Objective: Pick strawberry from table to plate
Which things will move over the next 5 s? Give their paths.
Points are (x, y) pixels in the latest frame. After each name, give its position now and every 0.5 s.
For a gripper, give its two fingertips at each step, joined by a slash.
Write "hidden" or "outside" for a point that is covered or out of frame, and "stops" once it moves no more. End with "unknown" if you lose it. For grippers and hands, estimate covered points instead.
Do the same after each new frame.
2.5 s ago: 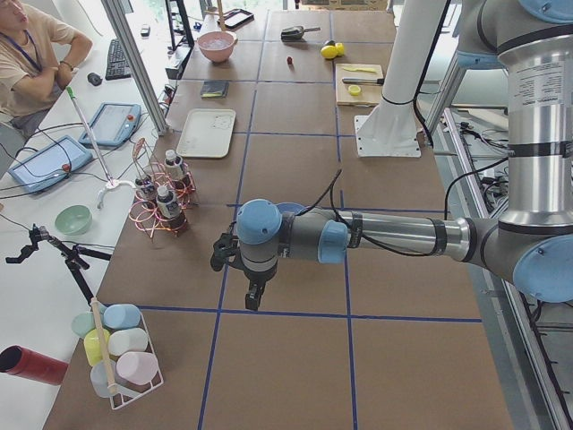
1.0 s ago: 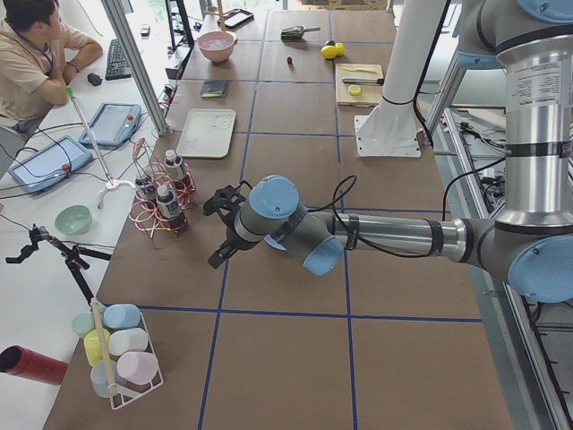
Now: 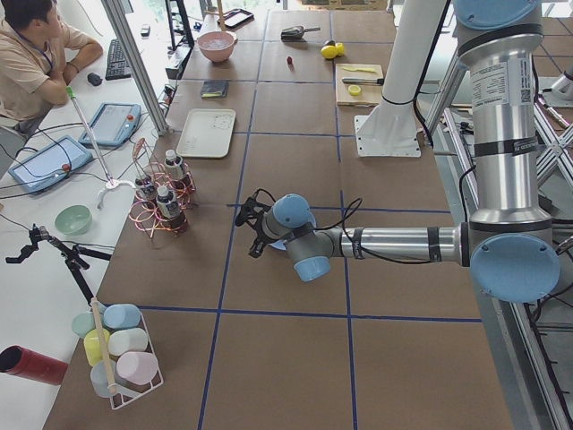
blue plate: (289, 230) (290, 223) (290, 216) (289, 190) (287, 160) (287, 147) (287, 133) stops
robot's left gripper: (253, 251)/(264, 229) (273, 254)/(278, 238) (281, 249)/(285, 237) (288, 225)/(289, 224) (271, 179)/(271, 178) (274, 150)/(274, 149) (282, 147)/(282, 146) (281, 149)/(283, 141) (267, 146)/(276, 130) (230, 180)/(242, 161) (222, 263)/(235, 236)

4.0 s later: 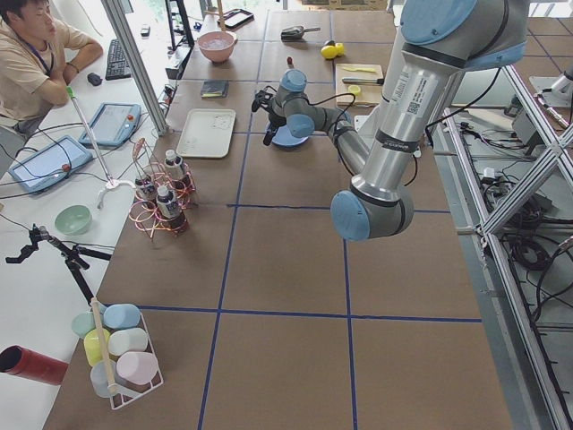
red strawberry: (289, 61) (289, 61) (289, 61) (289, 61) (289, 61) (289, 61) (289, 61) (287, 68) (280, 87) (274, 106) (282, 124)
robot's left gripper: (265, 146)/(274, 130) (227, 187)/(240, 167) (223, 268)/(237, 241) (242, 301)/(255, 271) stops
robot's right gripper: (276, 3)/outside (273, 3)/outside (275, 7)/(271, 2) (278, 20)/(275, 15) (286, 44)/(283, 38) (288, 59)/(285, 52) (288, 64)/(285, 58) (285, 64)/(284, 62) (269, 76)/(269, 74) (271, 106)/(271, 103) (281, 128)/(281, 125)

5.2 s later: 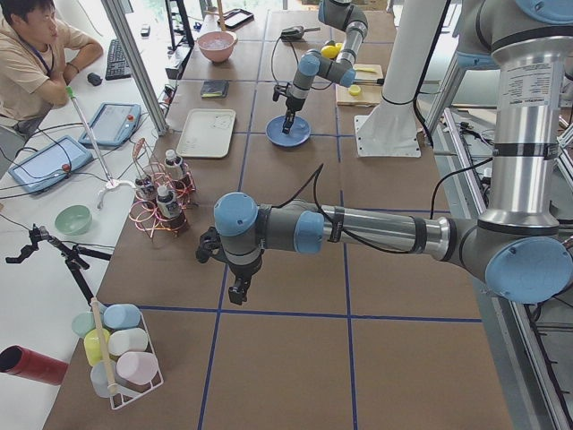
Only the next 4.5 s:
robot's left gripper: (243, 299)/(257, 269) (243, 297)/(256, 268) (244, 300)/(258, 270) (250, 306)/(262, 276) (254, 311)/(265, 280) stops
robot's right gripper: (283, 131)/(283, 127) (286, 133)/(286, 129) (277, 127)/(279, 117) (258, 89)/(258, 78) (258, 39)/(253, 29) (279, 13)/(276, 3) (290, 7)/outside stops

